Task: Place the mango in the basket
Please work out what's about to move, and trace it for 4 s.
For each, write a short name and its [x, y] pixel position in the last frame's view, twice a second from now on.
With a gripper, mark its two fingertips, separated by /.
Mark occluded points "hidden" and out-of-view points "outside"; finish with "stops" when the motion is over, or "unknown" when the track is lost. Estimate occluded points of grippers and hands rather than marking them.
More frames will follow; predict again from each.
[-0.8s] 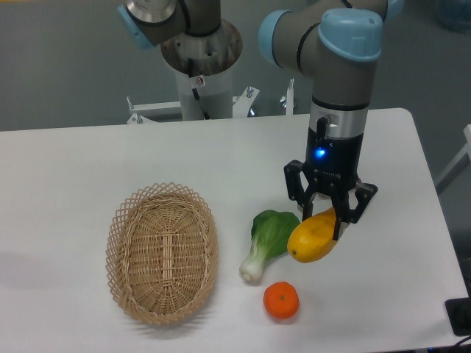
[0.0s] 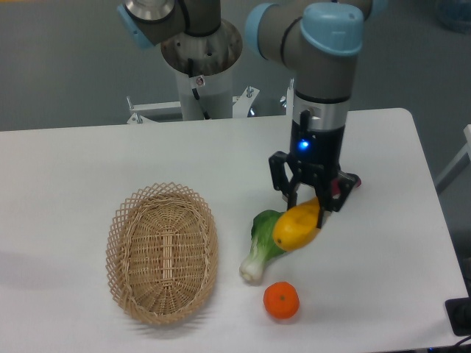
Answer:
yellow mango: [300, 224] [243, 227] [190, 237] [161, 239] [153, 238] stops
gripper: [320, 224]/[292, 214] [268, 216]/[244, 206] [205, 240]/[184, 230] [171, 245]/[154, 232] [165, 242]/[149, 228] [169, 246]/[142, 222] [189, 255]/[157, 233] [282, 226]/[241, 209] [361, 178]/[322, 153]

